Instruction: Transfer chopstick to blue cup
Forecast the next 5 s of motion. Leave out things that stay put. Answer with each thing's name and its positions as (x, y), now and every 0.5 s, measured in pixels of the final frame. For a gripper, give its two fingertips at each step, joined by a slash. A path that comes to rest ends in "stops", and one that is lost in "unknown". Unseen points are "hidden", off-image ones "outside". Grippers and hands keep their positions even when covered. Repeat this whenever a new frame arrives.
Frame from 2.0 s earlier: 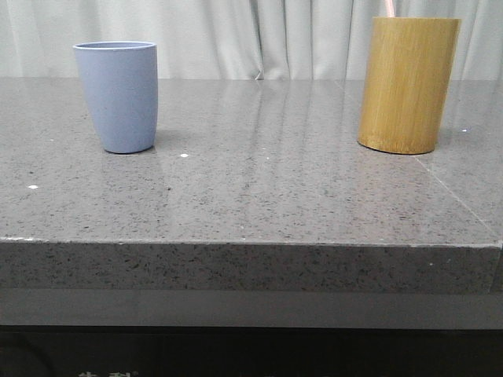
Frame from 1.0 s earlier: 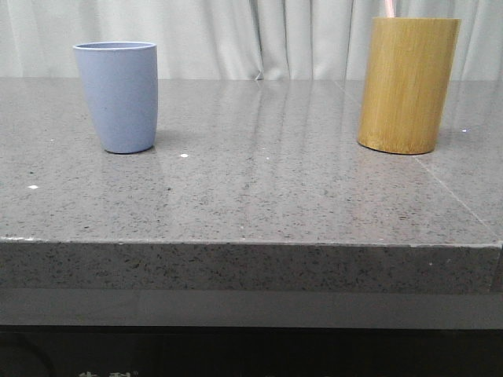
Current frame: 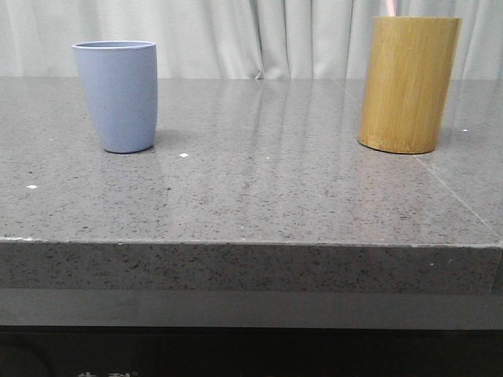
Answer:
blue cup: (119, 96) (119, 96) (119, 96) (119, 96) (119, 96) (119, 96) (119, 95) (167, 57) (273, 67) (293, 83) (294, 90)
black gripper: outside outside outside outside outside (47, 52)/(123, 55) (79, 83)/(95, 81) (123, 38)/(137, 38) (235, 54)/(247, 54) (251, 43)/(297, 42) outside

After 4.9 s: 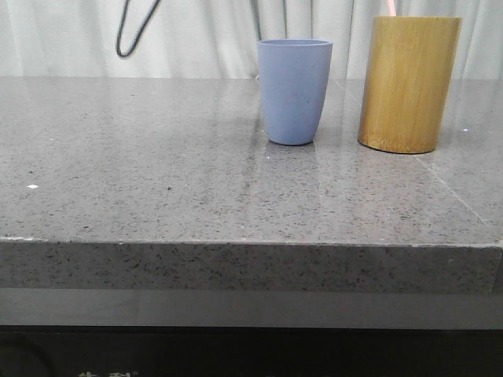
pink chopstick: (395, 35) (395, 35) (395, 35) (395, 35) (396, 35) (406, 25) (415, 14) hidden hidden (280, 30) (273, 37)

